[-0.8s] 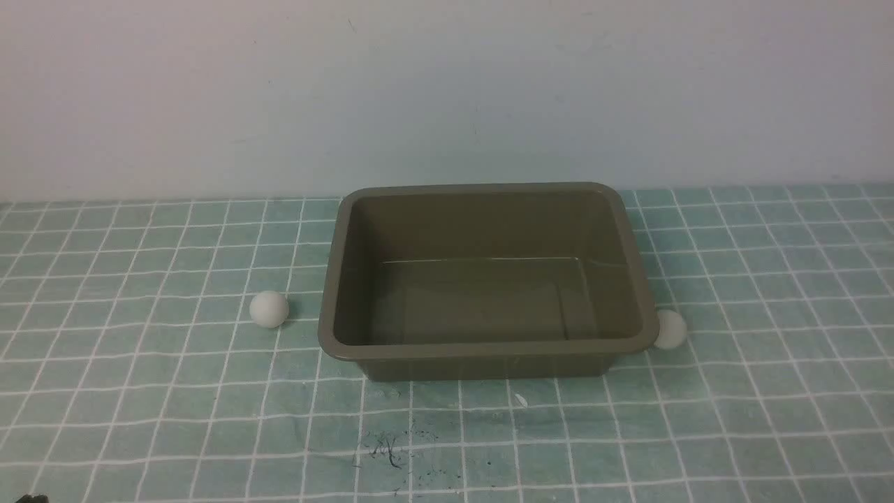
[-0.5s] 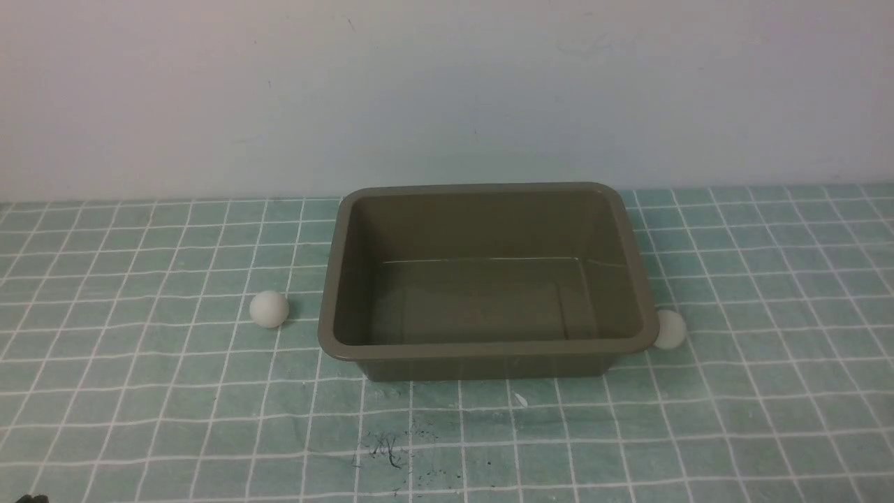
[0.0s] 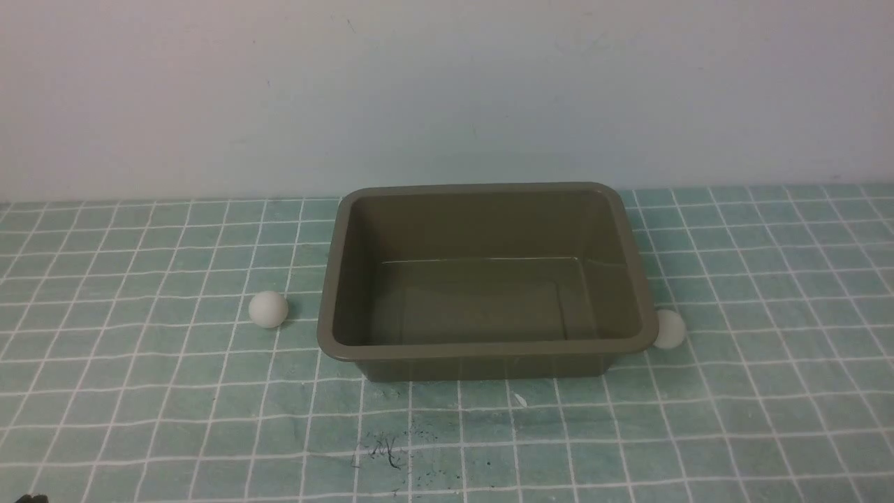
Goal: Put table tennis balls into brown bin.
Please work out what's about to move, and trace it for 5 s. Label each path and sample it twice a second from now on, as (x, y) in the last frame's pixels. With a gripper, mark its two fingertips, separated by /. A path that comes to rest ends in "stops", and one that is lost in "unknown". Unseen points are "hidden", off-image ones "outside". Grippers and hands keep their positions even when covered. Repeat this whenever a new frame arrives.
white table tennis ball: (270, 309) (270, 309) (270, 309) (270, 309) (270, 309) (271, 310) (350, 274) (408, 282) (441, 324) (479, 321) (486, 326)
white table tennis ball: (668, 330) (668, 330) (668, 330) (668, 330) (668, 330) (668, 330) (668, 330) (668, 330) (674, 306) (625, 281) (549, 291)
robot's left gripper: outside outside outside (197, 320)/(197, 320) (255, 287)/(270, 287) (259, 305)/(288, 311) (295, 192)/(327, 197) (383, 274)/(420, 287) (271, 106)/(272, 106) (84, 124)/(84, 124) (66, 274)/(66, 274)
robot's right gripper: outside outside outside outside outside outside (842, 245)/(850, 246) (670, 284)/(724, 287) (657, 324)/(692, 326) (598, 203)/(630, 205) (612, 127)/(646, 123)

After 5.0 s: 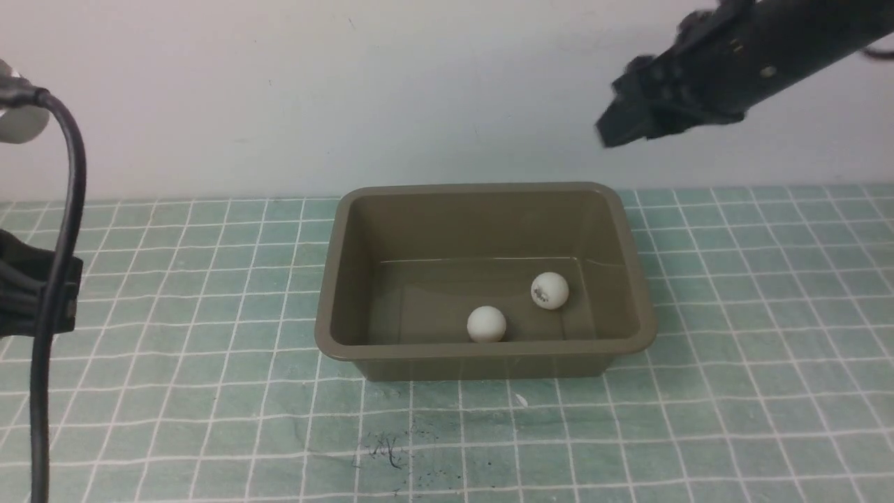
white table tennis ball: (486, 326) (457, 333) (458, 329) (459, 325) (460, 321) (467, 326) stops
white table tennis ball: (549, 291) (573, 274) (572, 284) (571, 293) (570, 303) (568, 298) stops
robot's left gripper: (66, 274)/(66, 274) (79, 178)/(79, 178) (95, 180)/(95, 180) (50, 295)/(50, 295) (49, 329)/(49, 329) outside outside stops
robot's right gripper: (612, 127)/(646, 123) outside outside outside outside outside outside outside outside outside outside

